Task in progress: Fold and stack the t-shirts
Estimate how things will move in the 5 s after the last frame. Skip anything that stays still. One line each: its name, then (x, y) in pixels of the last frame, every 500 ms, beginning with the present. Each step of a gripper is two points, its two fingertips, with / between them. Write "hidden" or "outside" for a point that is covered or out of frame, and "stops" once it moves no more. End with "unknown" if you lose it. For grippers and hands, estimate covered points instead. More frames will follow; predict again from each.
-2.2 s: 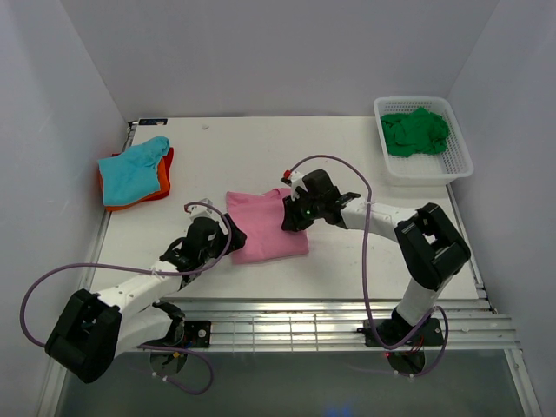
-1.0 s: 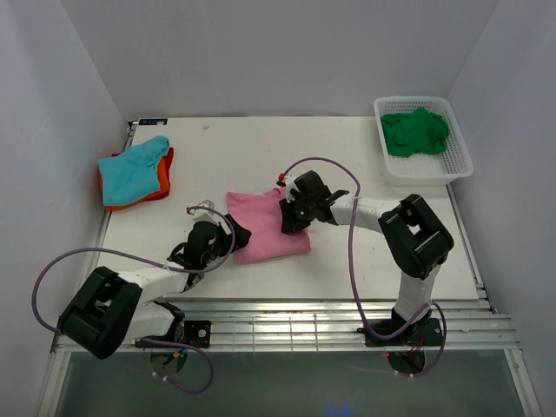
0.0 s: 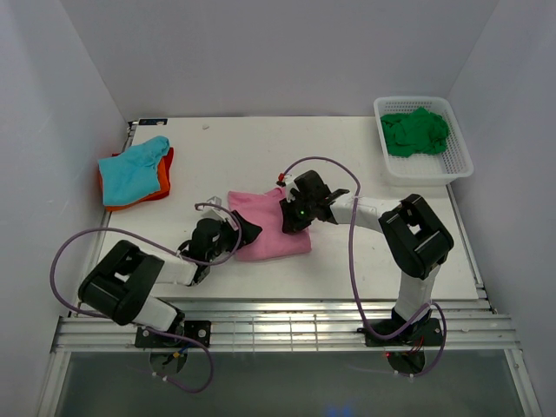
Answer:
pink folded t-shirt: (268, 225) (272, 224) (276, 223) (278, 222) (271, 216) (257, 205) (253, 204) (269, 221) (286, 231) stops
robot's left gripper: (245, 235)/(261, 229) (257, 232)/(272, 227) (264, 230)/(279, 225) (273, 228)/(274, 227) (253, 217)/(253, 217) (242, 198)/(243, 198) (244, 210)/(244, 210) (255, 230)/(256, 230) (275, 236)/(275, 236) stops
robot's right gripper: (284, 229)/(286, 228) (284, 229)/(286, 228) (284, 229)/(286, 228) (284, 229)/(286, 227) (283, 222)/(294, 214) (292, 216)/(305, 207) (294, 220)/(308, 211) (287, 214)/(299, 206) (283, 218)/(283, 218) (281, 229)/(281, 229) (282, 235)/(282, 235)

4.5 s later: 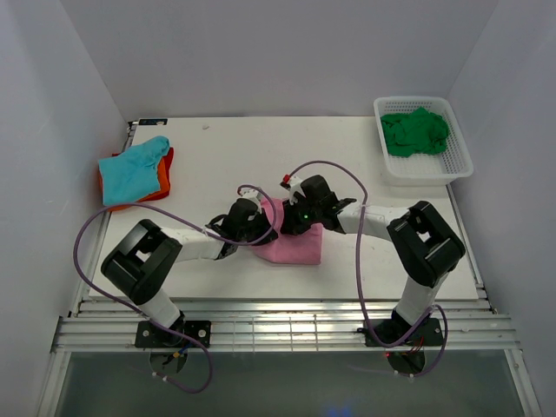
pink folded t-shirt: (288, 233) (288, 233) (289, 235) (294, 240) (296, 244) (295, 244) (294, 244) (294, 244) (298, 246) (308, 248) (310, 248)
robot's left gripper: (276, 236)/(276, 236) (276, 236)/(277, 236) (278, 236)/(278, 236) (283, 240)/(284, 240) (286, 247)/(287, 247) (273, 248)/(291, 247) (247, 237)/(265, 235) (256, 233)/(272, 231) (271, 235)/(285, 233) (288, 243)/(301, 242) (294, 245)/(300, 244)
robot's right gripper: (281, 230)/(281, 230) (282, 235)/(282, 235) (282, 243)/(290, 237) (290, 236)/(290, 235) (292, 239)/(292, 239) (293, 240)/(293, 240) (294, 241)/(294, 241) (295, 241)/(295, 241) (296, 242)/(296, 242) stops

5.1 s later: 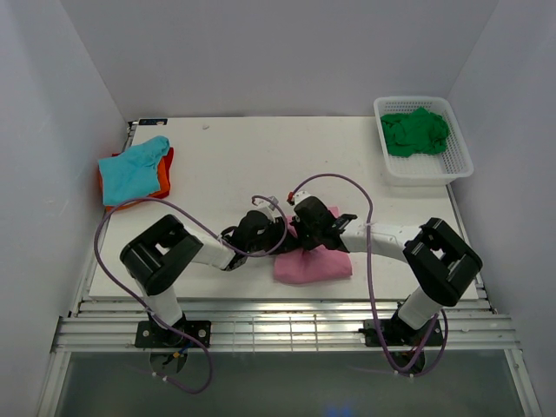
pink folded t-shirt: (311, 248) (313, 252) (290, 240) (264, 214) (233, 187) (207, 173) (191, 163) (180, 159) (164, 154) (147, 149) (140, 149)
robot's left gripper: (295, 246)/(301, 245) (295, 247)/(301, 246) (267, 231)/(273, 230) (246, 200)/(252, 200) (223, 173)/(228, 172) (198, 159)/(203, 158) (181, 148)/(186, 146) (171, 144)/(176, 142) (148, 133)/(153, 130) (130, 134)/(135, 132) (114, 136)/(118, 133)
robot's right gripper: (301, 241)/(301, 241) (304, 233)/(304, 233) (315, 224)/(315, 224) (316, 225)/(316, 225) (314, 227)/(315, 227) (307, 230)/(307, 230) (302, 232)/(302, 232) (302, 236)/(302, 236) (302, 239)/(302, 239) stops

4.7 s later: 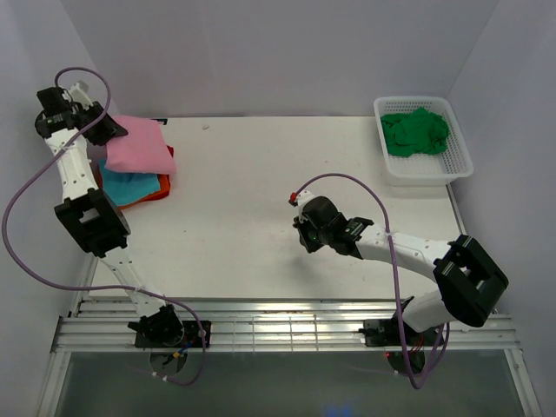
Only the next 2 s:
pink folded t-shirt: (139, 146) (141, 152) (144, 158) (146, 162) (145, 162)
robot's left gripper: (121, 135)/(126, 132) (116, 142)/(120, 139) (115, 154)/(119, 151) (126, 167)/(131, 164) (108, 165)/(120, 161)

